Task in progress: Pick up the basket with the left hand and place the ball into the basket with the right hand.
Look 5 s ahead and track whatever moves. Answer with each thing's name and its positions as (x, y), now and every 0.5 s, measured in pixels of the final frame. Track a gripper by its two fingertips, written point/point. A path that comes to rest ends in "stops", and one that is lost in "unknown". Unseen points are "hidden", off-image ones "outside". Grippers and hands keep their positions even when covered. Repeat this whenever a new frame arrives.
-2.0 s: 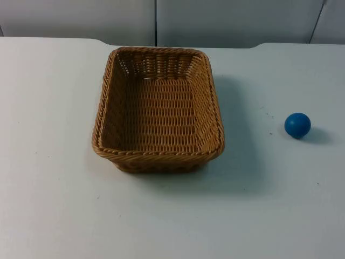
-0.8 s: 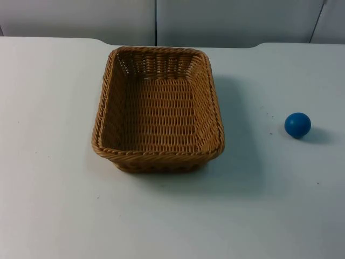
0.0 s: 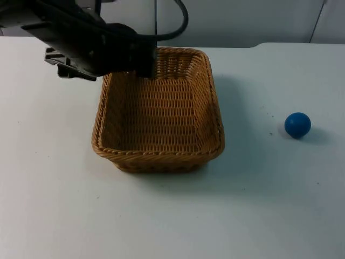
brown wicker basket: (158, 110) (160, 110) (161, 110) (161, 110) (162, 107) (157, 96) (162, 53) (162, 28) (159, 19) (161, 22) (163, 25)
robot's left gripper: (105, 76)/(152, 75) (100, 91)/(144, 97) (93, 97)/(138, 101) (101, 111)/(135, 112) (118, 109)/(124, 109) (114, 85)/(121, 85) (113, 27)/(120, 24) (106, 16)/(113, 13) (108, 12)/(115, 8) (109, 8)/(115, 4) (111, 25)/(117, 21)
robot's right gripper: outside outside outside outside outside outside outside outside outside outside (306, 90)/outside

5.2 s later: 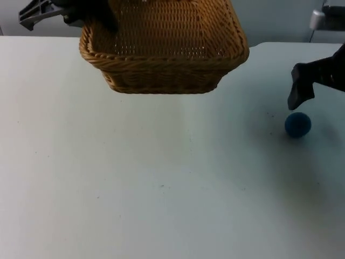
brown wicker basket: (164, 26) (164, 26) (163, 27) (162, 28) (160, 30) (160, 31) (160, 31) stops
blue ball: (298, 125) (298, 125) (298, 125) (298, 125) (299, 122) (322, 58) hidden hidden (196, 0) (191, 0) (185, 0)
robot's right gripper: (301, 105)/outside (289, 113)/(333, 114) (278, 116)/(322, 115) (277, 132)/(318, 131) (286, 129)/(308, 129) (308, 59)/(332, 60) outside outside outside outside outside

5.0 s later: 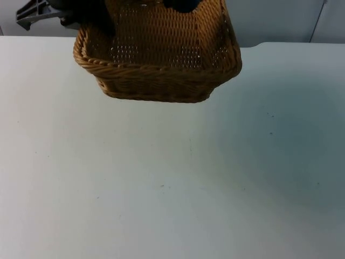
brown wicker basket: (158, 33) (157, 35) (157, 35) (157, 35) (157, 35) (157, 36) (156, 37) (156, 38) (155, 61) (160, 92) (169, 116)
blue ball: (185, 0) (195, 61) (196, 62) (196, 62) (196, 61) (196, 62) (195, 64) (194, 66) (191, 89) (195, 121) (202, 149)
robot's left gripper: (108, 30)/(115, 27) (108, 30)/(115, 27) (108, 30)/(115, 27) (108, 30)/(115, 27) (108, 30)/(115, 27) (108, 31)/(115, 28) (108, 31)/(114, 28) (108, 32)/(114, 29) (106, 49)/(113, 46) (119, 115)/(124, 113) (129, 115)/(135, 114)
robot's right gripper: outside outside (157, 9)/(200, 1) outside outside outside outside stops

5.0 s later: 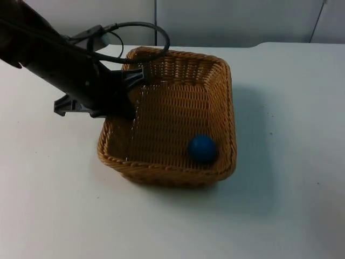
robot's left gripper: (129, 116)/(134, 114) (128, 120)/(133, 118) (128, 120)/(133, 118) (114, 128)/(148, 112) (115, 130)/(156, 112) (65, 77)/(117, 69) (17, 16)/(77, 14) outside outside stops

